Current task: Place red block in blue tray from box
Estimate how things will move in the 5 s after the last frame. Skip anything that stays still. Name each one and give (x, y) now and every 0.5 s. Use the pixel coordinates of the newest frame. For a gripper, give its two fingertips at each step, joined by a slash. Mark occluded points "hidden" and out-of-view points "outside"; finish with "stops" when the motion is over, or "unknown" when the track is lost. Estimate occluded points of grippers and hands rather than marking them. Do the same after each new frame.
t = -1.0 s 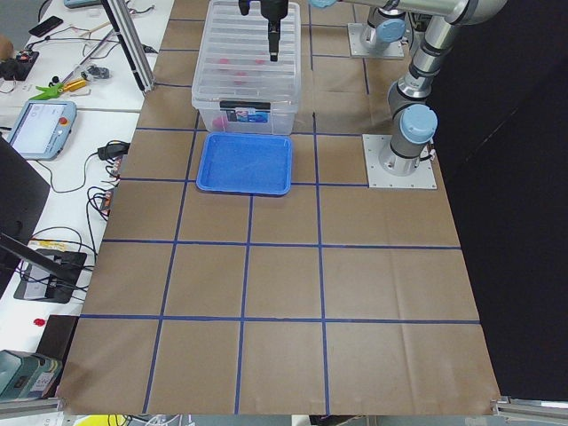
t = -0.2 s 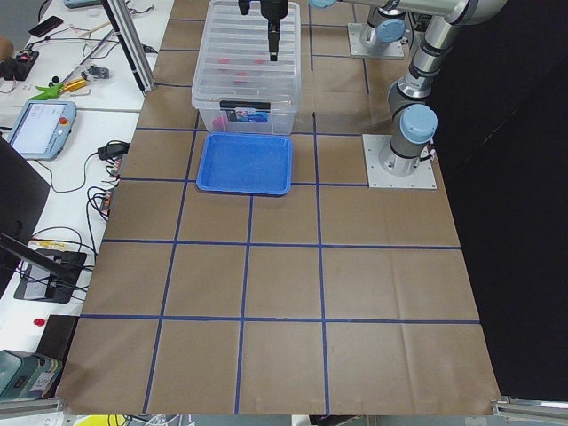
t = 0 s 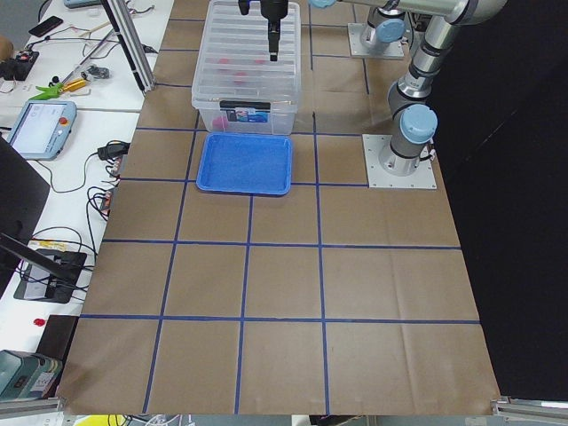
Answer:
clear plastic box lid: (249, 48) (249, 47) (249, 46) (249, 45) (249, 45) (249, 44) (250, 40) (251, 31) (252, 22) (253, 13) (254, 9)
black two-finger gripper: (273, 60)/(274, 41) (273, 60)/(274, 41) (273, 60)/(274, 41) (273, 60)/(274, 41) (273, 60)/(274, 41) (273, 60)/(274, 41) (273, 61)/(274, 41) (272, 61)/(275, 42) (267, 63)/(277, 45) (261, 65)/(282, 51) (254, 69)/(283, 62)

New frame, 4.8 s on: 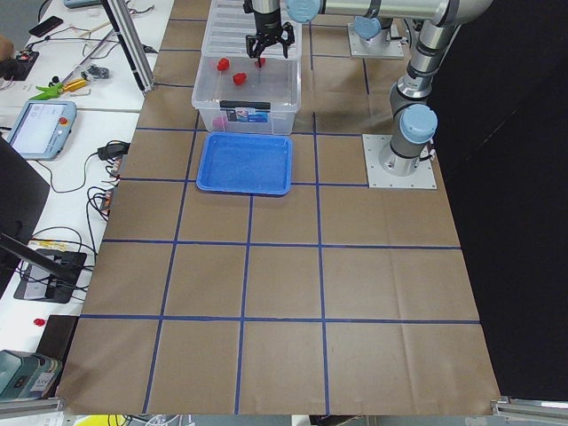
black two-finger gripper: (257, 67)/(287, 58) (248, 73)/(276, 71) (242, 83)/(268, 85) (238, 96)/(262, 98) (234, 108)/(256, 112) (235, 97)/(253, 102) (237, 86)/(251, 93) (238, 75)/(248, 83) (245, 69)/(259, 70) (252, 63)/(270, 56) (257, 59)/(277, 47)

